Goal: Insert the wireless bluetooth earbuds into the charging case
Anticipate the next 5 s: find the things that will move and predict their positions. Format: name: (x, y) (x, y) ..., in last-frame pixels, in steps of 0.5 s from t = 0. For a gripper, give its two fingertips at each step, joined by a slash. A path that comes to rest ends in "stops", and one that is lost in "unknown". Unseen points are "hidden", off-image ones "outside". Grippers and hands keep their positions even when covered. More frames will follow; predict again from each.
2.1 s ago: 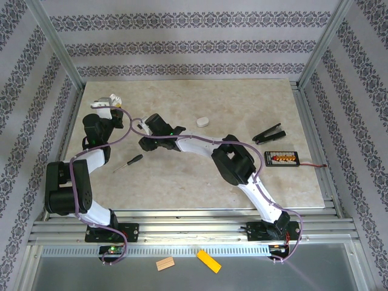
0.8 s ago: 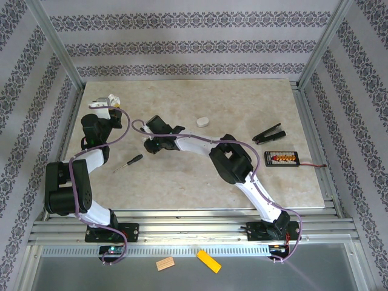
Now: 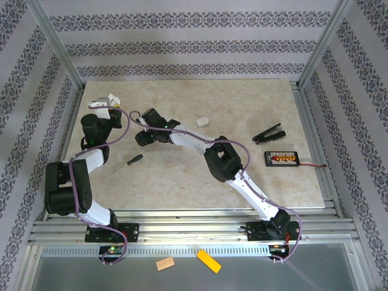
white earbud charging case: (114, 101) (112, 101) (112, 100) (113, 99) (138, 112) (137, 118) stops
robot's left gripper: (113, 105)/(116, 105) (112, 105)/(115, 105) (112, 105)/(114, 105) (113, 105)/(116, 105) (137, 117)/(139, 117) (137, 122)/(140, 123) stops
robot's right gripper: (140, 139)/(148, 134) (144, 139)/(148, 136) (148, 142)/(151, 140) (167, 157)/(171, 154) (188, 168)/(193, 164) (185, 161)/(193, 155) (184, 163)/(189, 156) (187, 167)/(191, 162) (188, 167)/(191, 163) stops

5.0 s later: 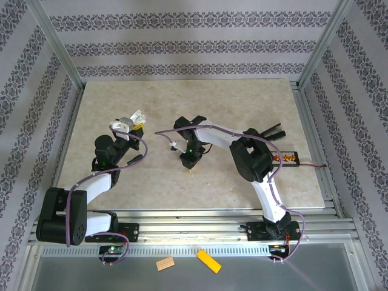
white earbud charging case: (138, 118) (150, 124) (163, 129) (166, 130) (166, 130) (166, 129) (166, 128) (167, 129) (170, 134) (171, 137) (171, 138)
white wireless earbud: (190, 170) hidden hidden hidden hidden hidden hidden hidden (171, 132) (169, 135) hidden
robot's left gripper: (138, 122)/(141, 124) (147, 127)/(150, 128) (163, 133)/(165, 135) (167, 134)/(169, 136) (167, 134)/(169, 135) (167, 132)/(169, 134) (168, 132)/(169, 134) (168, 132)/(169, 134) (169, 136)/(171, 138) stops
robot's right gripper: (189, 167)/(191, 165) (192, 146)/(194, 144) (182, 127)/(183, 125) (171, 124)/(173, 122) (167, 128)/(168, 126) (164, 129)/(165, 127) (162, 131)/(167, 125) (171, 123)/(180, 114) (169, 120)/(183, 115) (171, 128)/(185, 123) (177, 135)/(190, 127)

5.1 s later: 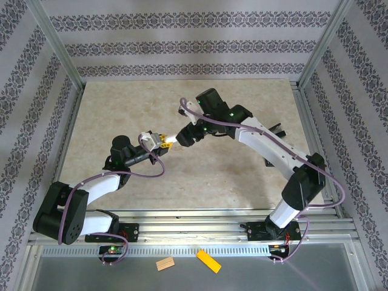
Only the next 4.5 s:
white earbud charging case: (172, 139) (175, 143) (174, 144) (177, 141) hidden hidden (205, 141) stops
robot's left gripper: (170, 139)/(171, 142) (172, 143)/(174, 146) (174, 144)/(175, 147) (173, 137)/(177, 148) (165, 132)/(176, 150) (166, 136)/(177, 155) (162, 134)/(175, 151) (131, 126)/(152, 134) (113, 137)/(134, 137) (114, 134)/(135, 134)
robot's right gripper: (179, 138)/(190, 128) (185, 153)/(186, 136) (179, 148)/(179, 140) (180, 145)/(180, 141) (193, 136)/(195, 135) (200, 142)/(203, 143) (203, 142)/(210, 143) (222, 122)/(240, 122) (253, 139)/(274, 140) (252, 135)/(272, 136)

